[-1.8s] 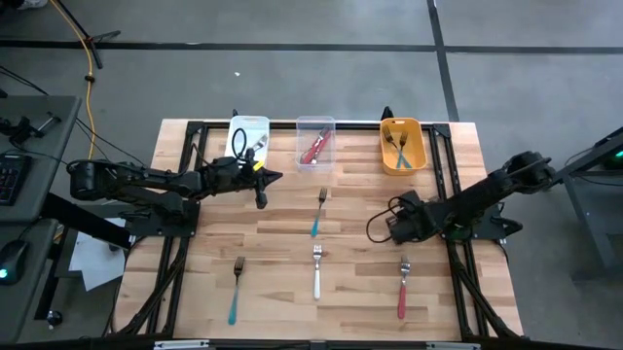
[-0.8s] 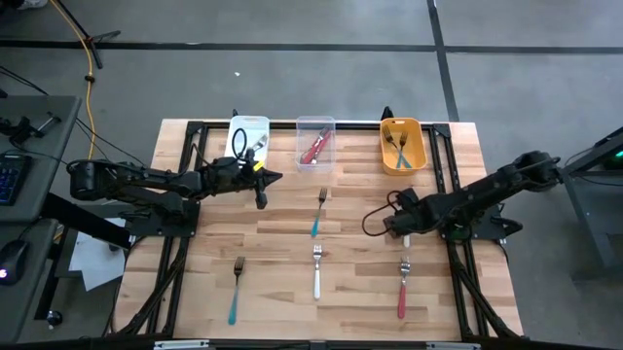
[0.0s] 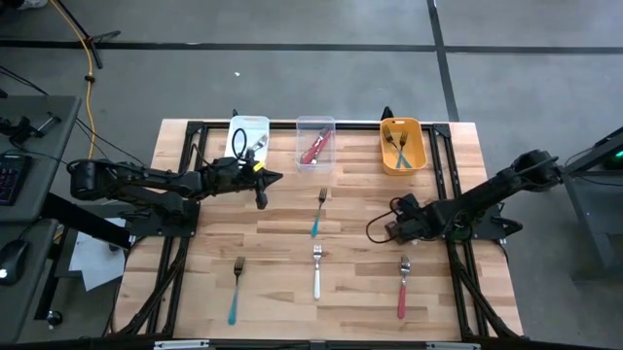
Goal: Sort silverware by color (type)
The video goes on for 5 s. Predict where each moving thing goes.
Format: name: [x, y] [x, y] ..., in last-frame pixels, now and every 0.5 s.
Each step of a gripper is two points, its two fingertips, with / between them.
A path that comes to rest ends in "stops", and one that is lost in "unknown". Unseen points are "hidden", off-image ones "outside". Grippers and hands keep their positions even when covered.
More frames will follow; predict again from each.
white-handled fork: [408, 222] [409, 214] [407, 214] [407, 213] [391, 211] [356, 200] [343, 198] [338, 198] stops
robot's left gripper: [283, 176]/[283, 176] [289, 179]/[289, 179] [291, 181]/[291, 181] [291, 181]/[291, 181] [291, 181]/[291, 181] [295, 185]/[295, 187] [323, 187]/[323, 199] [339, 189]/[339, 203] [339, 190]/[338, 204] [337, 193]/[335, 207] [338, 185]/[338, 199]
robot's right gripper: [398, 218]/[400, 217] [373, 213]/[373, 213] [401, 214]/[407, 210] [404, 214]/[410, 211] [387, 214]/[388, 213] [350, 197]/[350, 195] [338, 194]/[338, 192] stops

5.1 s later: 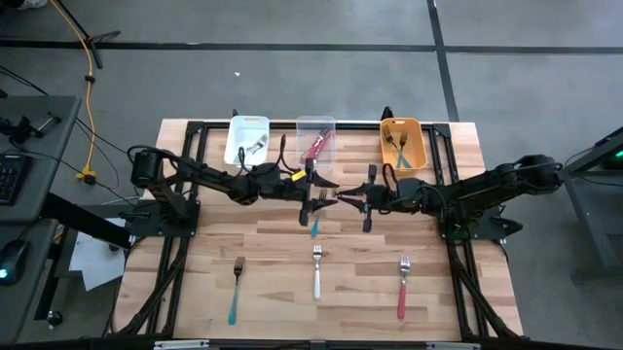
white-handled fork: [338, 196] [337, 194] [337, 191] hidden [249, 139] stops
robot's left gripper: [339, 187]/[338, 201] [344, 191]/[343, 196] [342, 189]/[342, 190] [289, 149]/[289, 150] [257, 130]/[257, 130] [253, 139]/[254, 140] [251, 132]/[255, 135] [273, 154]/[273, 154] [273, 160]/[273, 161] stops
robot's right gripper: [338, 196]/[338, 194] [338, 196]/[338, 194] [338, 195]/[339, 189] [342, 195]/[344, 187] [342, 193]/[343, 189] [343, 193]/[343, 190] [344, 194]/[344, 191] [344, 201]/[345, 198] [327, 207]/[326, 198] [324, 208]/[320, 201] [322, 213]/[317, 206]

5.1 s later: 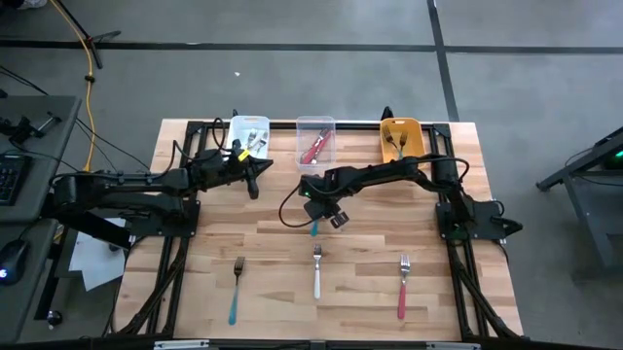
blue-handled fork: [318, 212] [321, 211] [322, 211] [335, 192] [347, 174] [376, 150] [397, 143] [399, 146] stops
robot's right gripper: [322, 213]/[318, 206] [329, 211]/[328, 208] [332, 212]/[331, 208] [332, 212]/[332, 211] [339, 198]/[339, 198] [393, 147]/[393, 147] [403, 148]/[404, 148] [400, 148]/[403, 147] [394, 142]/[395, 142] [380, 192]/[380, 192] [397, 237]/[397, 237]

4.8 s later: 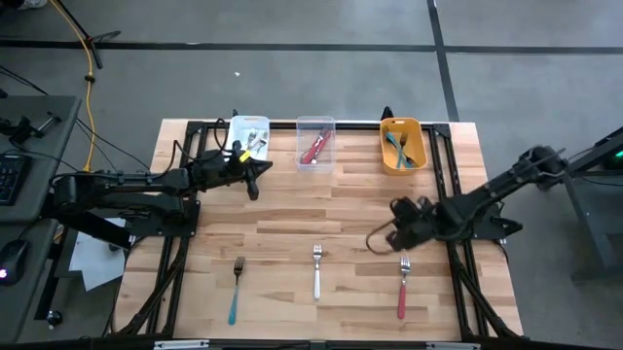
red-handled fork: [403, 287] [403, 287] hidden hidden hidden [353, 228] [327, 157] [322, 153] [317, 149] [312, 146] [310, 148]
robot's right gripper: [393, 222]/[393, 222] [399, 261]/[401, 260] [402, 277]/[410, 274] [401, 277]/[408, 275] [391, 265]/[391, 264] [346, 219]/[347, 219] [318, 146]/[319, 146] [308, 130]/[308, 130] [312, 136]/[312, 136] [309, 141]/[312, 137] [313, 148]/[313, 148]

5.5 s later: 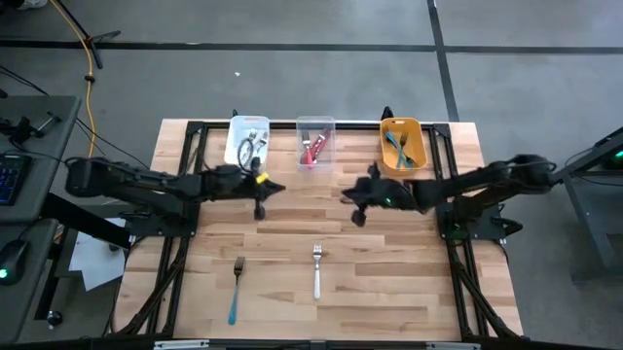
white-handled fork: [317, 272] [317, 272] [317, 272] [317, 272] [317, 272] [321, 266] [319, 253] [292, 214] [266, 175] [251, 152] [253, 153]
robot's left gripper: [285, 187]/[285, 187] [304, 236]/[304, 237] [315, 261]/[310, 267] [321, 256]/[314, 262] [324, 258]/[316, 263] [322, 260]/[320, 261] [315, 251]/[315, 251] [281, 203]/[281, 203] [244, 155]/[244, 155] [248, 147]/[248, 147] [250, 145]/[252, 148]
robot's right gripper: [341, 192]/[341, 192] [350, 204]/[350, 204] [350, 208]/[350, 208] [350, 208]/[350, 208] [350, 208]/[350, 208] stops

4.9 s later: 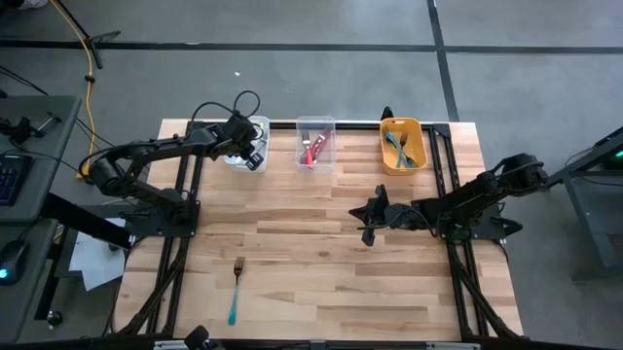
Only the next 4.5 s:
blue-handled fork: [236, 291] [236, 291] [236, 291] [236, 291] [236, 291] [236, 291] [235, 290] [236, 284] [256, 265] [292, 246]
robot's left gripper: [250, 146]/[252, 147] [257, 148]/[258, 151] [262, 196]/[263, 196] [252, 238]/[252, 238] [246, 264]/[248, 268] [227, 278]/[235, 285] [236, 275]/[244, 282] [238, 272]/[240, 275] [261, 268]/[261, 268] [299, 244]/[299, 245]

